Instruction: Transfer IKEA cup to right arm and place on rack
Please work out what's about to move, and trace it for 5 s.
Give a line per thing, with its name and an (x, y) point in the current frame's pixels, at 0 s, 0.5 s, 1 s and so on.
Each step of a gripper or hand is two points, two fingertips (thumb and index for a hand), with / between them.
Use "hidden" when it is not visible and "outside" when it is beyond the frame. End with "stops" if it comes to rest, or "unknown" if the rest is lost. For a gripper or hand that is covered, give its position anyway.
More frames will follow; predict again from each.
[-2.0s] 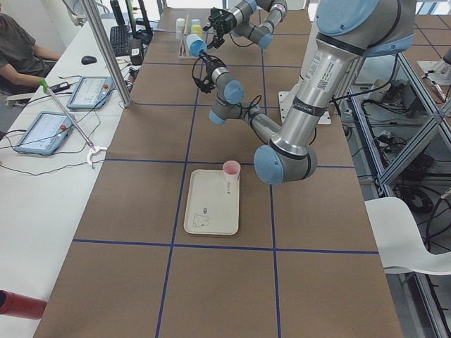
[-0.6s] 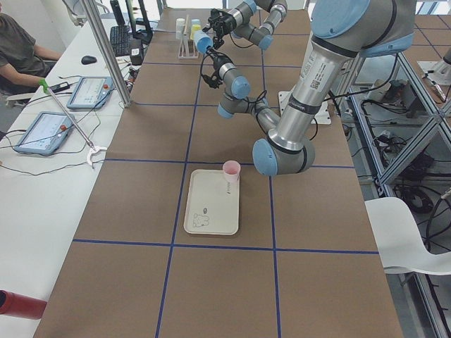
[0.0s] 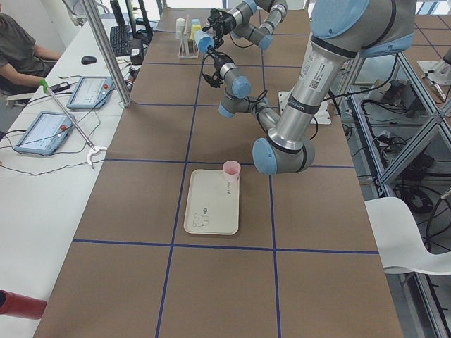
light blue cup: (204, 42) (204, 41) (204, 41) (204, 41) (199, 39) (192, 36) (185, 33) (178, 26) (179, 21) (184, 18) (189, 15)
robot's left gripper: (210, 48)/(210, 47) (210, 47)/(210, 47) (210, 47)/(210, 47) (211, 48)/(209, 47) (216, 54)/(206, 45) (215, 55)/(205, 43) (205, 60)/(198, 44) (197, 71)/(194, 52) (192, 95)/(192, 74) (190, 109)/(191, 89) (191, 113)/(192, 93)
robot's right gripper: (203, 34)/(206, 51) (202, 34)/(205, 50) (201, 33)/(205, 50) (199, 36)/(202, 48) (198, 34)/(200, 46) (190, 29)/(193, 40) (182, 31)/(185, 38) (174, 27)/(178, 28) (178, 22)/(182, 18) (185, 21)/(189, 15) (188, 21)/(191, 14)

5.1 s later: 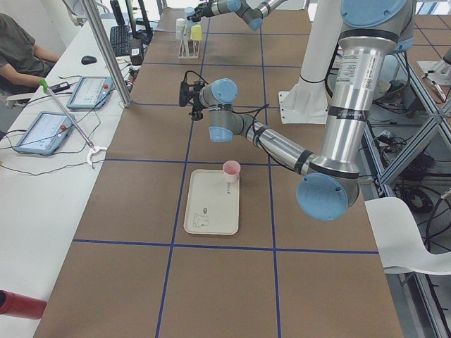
light blue cup: (190, 15) (192, 21) (194, 25) (194, 27) (194, 29) (195, 32) (195, 36) stops
robot's left gripper: (191, 114)/(192, 93) (192, 115)/(193, 94) (192, 115)/(194, 95) (192, 115)/(194, 95) (192, 115)/(194, 95) (192, 115)/(194, 95) (192, 115)/(194, 95) (193, 116)/(194, 96) (194, 139)/(197, 119) (204, 164)/(208, 146) (214, 177)/(219, 159)
robot's right gripper: (188, 22)/(192, 15) (191, 27)/(194, 20) (192, 31)/(195, 24) (192, 33)/(195, 26) (193, 35)/(196, 28) (194, 36)/(196, 29) (194, 37)/(198, 28) (195, 37)/(198, 28) (197, 34)/(200, 26) (198, 34)/(200, 29) (199, 36)/(202, 35)

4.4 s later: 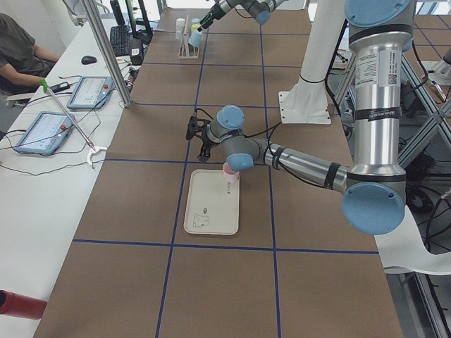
pink cup: (231, 171) (231, 171) (231, 171) (231, 171) (231, 171) (231, 171) (231, 171) (231, 170) (231, 167) (218, 155) (194, 134)
robot's left gripper: (201, 160)/(206, 142) (211, 174)/(216, 157) (223, 180)/(228, 163) (225, 181)/(230, 165) (226, 181)/(230, 168) (228, 180)/(232, 169) (230, 178)/(231, 173) (230, 178)/(232, 174) (231, 174)/(232, 174) (223, 164)/(223, 164) (199, 140)/(198, 140)
robot's right gripper: (198, 33)/(200, 28) (199, 36)/(202, 34) (199, 37)/(203, 37) stops

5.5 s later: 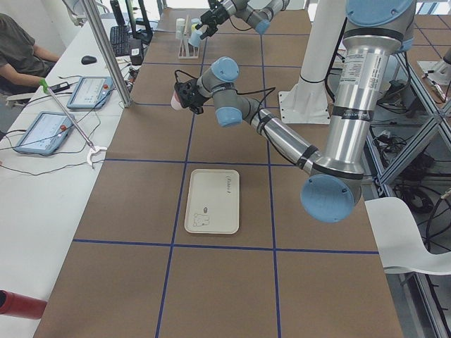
pink cup: (178, 99) (180, 80) (185, 66) (194, 56) (200, 48) (200, 48) (201, 48) (202, 47) (204, 46) (206, 44) (207, 43)
robot's left gripper: (186, 108)/(186, 107) (183, 86)/(183, 86) (192, 72)/(192, 72) (205, 59)/(205, 59) (207, 55)/(207, 54) (206, 56)/(206, 55) (204, 56)/(204, 55) (208, 54)/(207, 54) (211, 52)/(210, 51) (213, 50)/(213, 50) (214, 49)/(214, 49)
robot's right gripper: (196, 32)/(201, 41) (199, 30)/(203, 42) (200, 29)/(203, 44) (201, 28)/(205, 44) (202, 30)/(205, 47) (202, 33)/(205, 49) stops

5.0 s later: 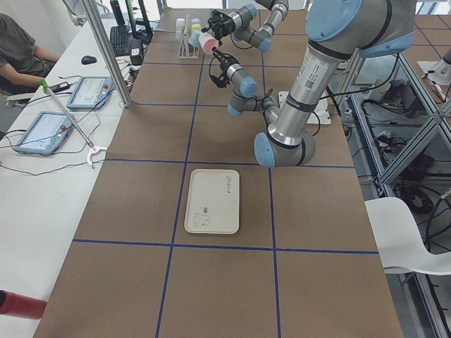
pink cup: (208, 43) (203, 39) (199, 34) (194, 30) (184, 24) (173, 18) (168, 17) (167, 17) (170, 20) (174, 22) (175, 24)
robot's left gripper: (214, 49)/(214, 49) (215, 49)/(213, 47) (220, 53)/(211, 43) (220, 52)/(211, 42) (217, 53)/(211, 40) (211, 54)/(209, 37) (205, 56)/(205, 36) (199, 73)/(200, 53) (196, 83)/(199, 63) stops
robot's right gripper: (202, 35)/(205, 51) (201, 37)/(203, 49) (200, 37)/(202, 48) (191, 25)/(192, 37) (173, 19)/(175, 26) (164, 14)/(168, 16) (162, 16)/(167, 14) (159, 18)/(164, 15) (164, 19)/(170, 15) (167, 22)/(173, 17) (169, 24)/(174, 19)

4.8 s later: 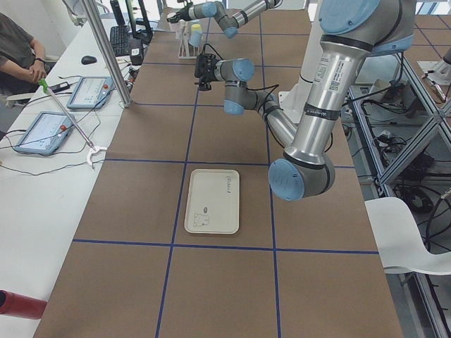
pink cup: (175, 23) (176, 25) (178, 29) (179, 32) (179, 34) (179, 36) stops
hand on the left: (40, 73)/(44, 77) (22, 63)/(27, 68) (29, 65)/(33, 70) (37, 68)/(41, 73) (34, 68)/(38, 73) (30, 67)/(35, 72) (28, 66)/(33, 72) (32, 68)/(37, 74) (36, 70)/(41, 75) (38, 71)/(43, 76) outside
hand on the right: (30, 71)/(34, 80) (12, 62)/(14, 73) (19, 65)/(21, 74) (28, 68)/(30, 77) (24, 68)/(27, 76) (21, 67)/(23, 76) (18, 66)/(21, 75) (21, 67)/(23, 75) (24, 67)/(26, 75) (25, 68)/(27, 75) outside
robot's left gripper: (196, 83)/(199, 64) (196, 83)/(199, 63) (197, 82)/(199, 63) (197, 83)/(200, 63) (197, 83)/(200, 63) (197, 83)/(200, 63) (196, 83)/(199, 63) (185, 88)/(191, 68) (174, 116)/(184, 99) (164, 142)/(178, 129) (162, 171)/(178, 156)
robot's right gripper: (168, 23)/(173, 18) (169, 26)/(174, 21) (171, 29)/(176, 24) (173, 31)/(178, 26) (174, 33)/(179, 28) (174, 34)/(180, 27) (172, 29)/(179, 23) (174, 7)/outside outside outside outside

